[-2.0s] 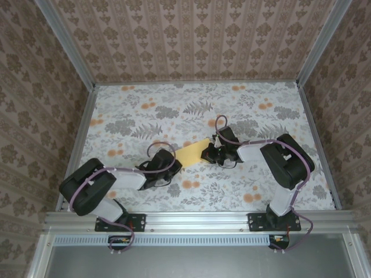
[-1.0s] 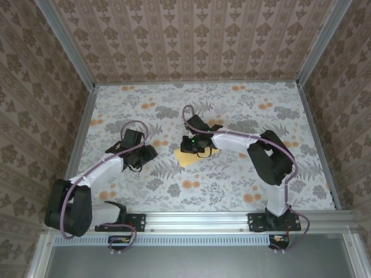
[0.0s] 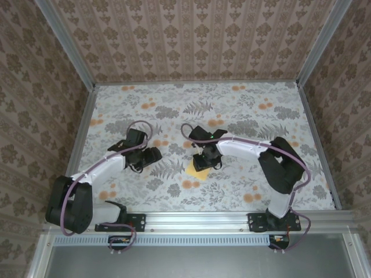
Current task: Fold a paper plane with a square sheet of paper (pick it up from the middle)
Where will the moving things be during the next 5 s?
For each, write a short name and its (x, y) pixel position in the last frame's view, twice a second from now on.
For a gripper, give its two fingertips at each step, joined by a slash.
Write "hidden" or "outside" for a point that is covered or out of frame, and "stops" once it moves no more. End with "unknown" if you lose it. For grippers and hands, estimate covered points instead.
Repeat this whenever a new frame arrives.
robot's left gripper: (146, 164)/(158, 158) (161, 163)/(173, 159) (173, 165)/(183, 161) (180, 169)/(187, 166) (182, 171)/(190, 168) (183, 171)/(191, 168) (187, 169)/(193, 167) (183, 168)/(190, 166) (184, 169)/(192, 167) (183, 170)/(193, 168) (188, 169)/(197, 166)
robot's right gripper: (199, 169)/(205, 167) (205, 155)/(214, 155) (201, 152)/(209, 152) (199, 154)/(207, 155) (201, 156)/(208, 157) stops

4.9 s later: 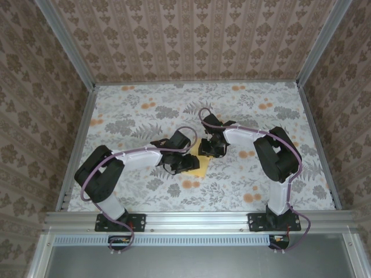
robot's left gripper: (187, 170)/(197, 168) (187, 160)/(195, 157) (191, 166)/(199, 164) (191, 164)/(198, 163) (195, 160)/(202, 158) (196, 160)/(203, 159) (196, 160)/(200, 159) (196, 161)/(200, 160) (196, 161)/(199, 160) (197, 162)/(200, 161) (199, 163)/(202, 162)
robot's right gripper: (202, 156)/(208, 157) (202, 156)/(208, 157) (202, 156)/(208, 157) (202, 156)/(208, 157) (202, 155)/(207, 157) (201, 155)/(208, 158) (204, 159)/(210, 162) (204, 158)/(208, 161) (203, 165)/(204, 166) (206, 166)/(206, 166) (205, 164)/(206, 164)

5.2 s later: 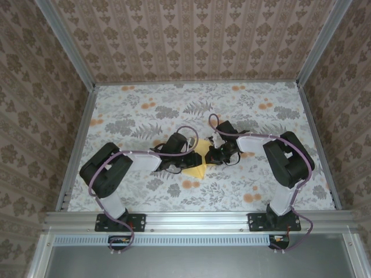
robot's left gripper: (199, 163)/(202, 163) (199, 163)/(202, 163) (199, 164)/(202, 163) (199, 165)/(202, 164) (198, 166)/(200, 165) (197, 166)/(200, 165) (197, 166)/(199, 165) (194, 158)/(196, 157) (193, 162)/(196, 161) (188, 158)/(192, 157) (189, 153)/(193, 152)

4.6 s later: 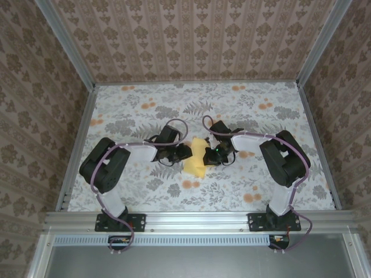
robot's left gripper: (187, 157)/(190, 155) (193, 154)/(196, 153) (193, 158)/(195, 158) (187, 155)/(189, 155) (194, 161)/(194, 160) (194, 161)/(194, 161) (196, 161)/(196, 161) stops
robot's right gripper: (206, 166)/(207, 166) (206, 166)/(207, 166) (206, 166)/(207, 166) (206, 166)/(207, 166) (206, 166)/(206, 166) (204, 162)/(205, 163) (199, 171)/(200, 171) (200, 172)/(201, 172) (202, 174)/(203, 174) stops

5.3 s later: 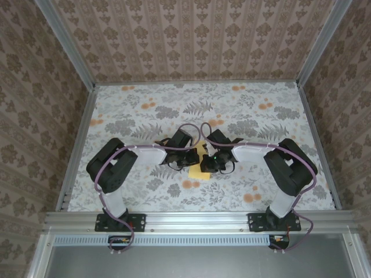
robot's right gripper: (202, 172)/(202, 172) (208, 177)/(209, 177) (207, 172)/(207, 172) (201, 171)/(201, 171) (202, 174)/(202, 174) (207, 178)/(207, 178) (213, 180)/(213, 180) (205, 172)/(205, 172) (207, 176)/(207, 176) stops

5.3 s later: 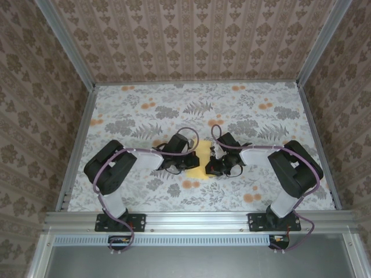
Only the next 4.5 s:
yellow folded paper: (199, 159) (199, 159) (199, 159) (199, 159) (199, 159) (200, 158) (200, 158) (201, 158) (197, 152) (191, 131)
robot's left gripper: (198, 164)/(198, 164) (190, 159)/(191, 158) (180, 154)/(185, 153) (182, 161)/(190, 157) (184, 161)/(192, 157) (187, 161)/(194, 157) (192, 162)/(199, 159) (197, 159)/(199, 158) (194, 154)/(194, 154) (179, 133)/(179, 133)
robot's right gripper: (206, 175)/(206, 175) (206, 175)/(206, 175) (205, 167)/(210, 168) (204, 160)/(211, 162) (204, 162)/(210, 163) (206, 160)/(207, 160) (208, 160)/(209, 160) (208, 159)/(211, 160) (214, 142)/(228, 145) (226, 139)/(244, 143)

